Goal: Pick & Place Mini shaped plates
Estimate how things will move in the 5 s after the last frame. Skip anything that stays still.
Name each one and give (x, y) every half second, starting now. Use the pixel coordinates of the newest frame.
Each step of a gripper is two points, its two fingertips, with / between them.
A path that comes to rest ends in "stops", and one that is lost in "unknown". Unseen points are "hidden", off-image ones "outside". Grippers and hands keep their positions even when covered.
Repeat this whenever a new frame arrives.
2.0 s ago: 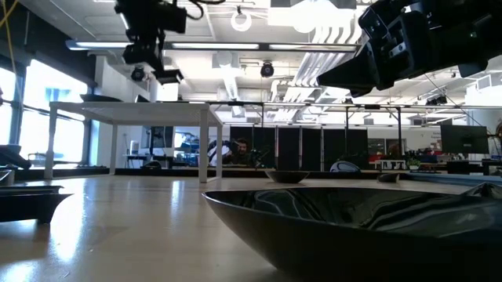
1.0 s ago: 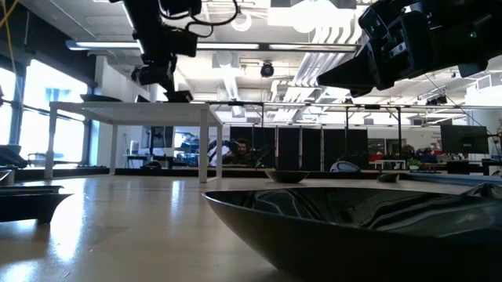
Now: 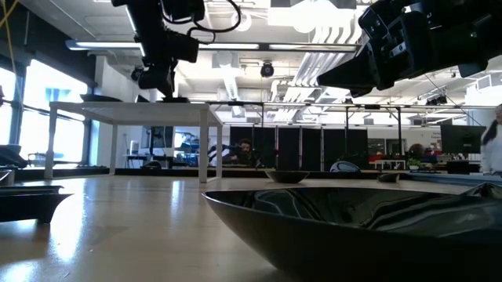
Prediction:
small black bowl: (287, 176) (287, 176) (287, 176) (287, 176) (287, 176) (287, 176) (287, 176) (286, 176) (281, 174) (274, 168) (259, 178)
robot's left gripper: (173, 92)/(172, 98) (177, 83)/(176, 87) (180, 66)/(180, 66) (196, 65)/(196, 65) (190, 64)/(190, 64) stops
robot's right gripper: (318, 81)/(318, 81) (318, 81)/(318, 81) (317, 82)/(317, 82) (314, 86)/(314, 86) (310, 105)/(311, 105) (311, 113)/(319, 118) (302, 157)/(313, 160) (299, 178)/(307, 180) (296, 177)/(296, 177) (282, 144)/(283, 144) (234, 120)/(234, 120)

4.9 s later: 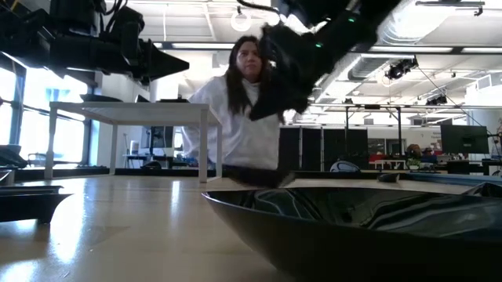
small black bowl: (260, 177) (256, 180) (252, 182) (248, 182) (246, 183) (245, 179) (222, 172) (166, 164) (141, 178) stops
robot's right gripper: (249, 119)/(249, 119) (249, 129)/(249, 129) (285, 167)/(295, 173) (280, 174)/(285, 177) (276, 171)/(281, 175) (266, 178)/(271, 183) (256, 172)/(256, 172) (194, 157)/(195, 157) (172, 172)/(175, 174) (196, 126)/(203, 131) (284, 113)/(284, 113)

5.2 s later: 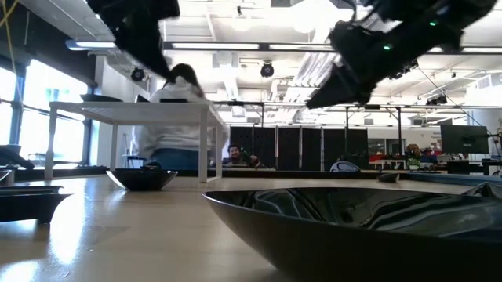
small black bowl: (142, 179) (142, 179) (142, 179) (142, 179) (159, 154) (187, 82) (160, 62) (118, 79) (100, 85) (103, 88) (105, 90)
robot's left gripper: (176, 82)/(176, 82) (150, 120)/(151, 120) (153, 156)/(157, 159) (147, 181)/(149, 185) (158, 149)/(158, 150) (190, 71)/(190, 71) (163, 61)/(163, 61) (116, 76)/(116, 76) (100, 84)/(100, 84) (98, 87)/(98, 87) (103, 88)/(102, 89)
robot's right gripper: (307, 107)/(307, 107) (338, 110)/(338, 110) (349, 111)/(349, 111) (346, 106)/(346, 106) stops

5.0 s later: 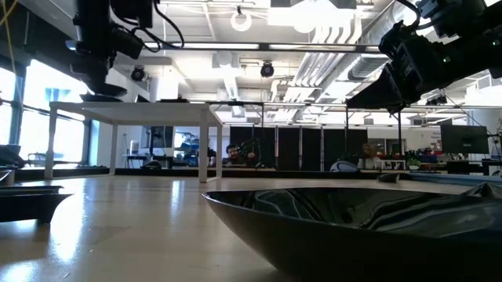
robot's left gripper: (103, 88)/(102, 89) (102, 94)/(102, 94) (101, 88)/(99, 91) (100, 80)/(100, 83) (93, 90)/(93, 90) (101, 83)/(101, 83) (95, 81)/(95, 81) (95, 79)/(94, 82) (102, 72)/(102, 74) (91, 79)/(91, 79) (88, 83)/(88, 83)

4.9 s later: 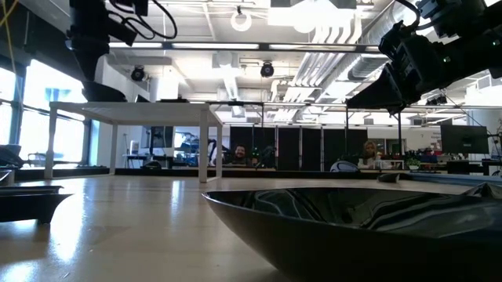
small black bowl: (2, 179) (2, 179) (2, 179) (2, 179) (2, 179) (2, 179) (2, 179) (5, 180) (11, 177) (27, 161) (49, 164)
robot's left gripper: (91, 80)/(91, 80) (89, 87)/(89, 87) (109, 72)/(109, 72) (134, 69)/(134, 69) (124, 74)/(124, 74) (83, 105)/(82, 104) (17, 158)/outside (9, 174)/outside outside (20, 142)/(20, 142) (32, 149)/(32, 149)

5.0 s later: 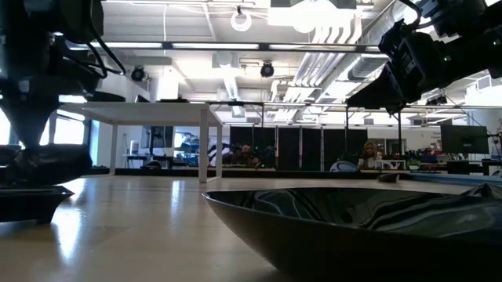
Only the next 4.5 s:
small black bowl: (49, 164) (60, 172) (60, 177) (60, 177) (60, 177) (57, 177) (54, 177) (52, 177) (54, 174) (67, 161)
robot's left gripper: (32, 149)/(32, 149) (44, 149)/(47, 150) (73, 121)/(77, 120) (52, 152)/(59, 154) (87, 160)/(95, 162) (84, 170)/(89, 172) (79, 169)/(81, 170) (72, 170)/(75, 172) (70, 174)/(71, 175) (101, 137)/(101, 137)

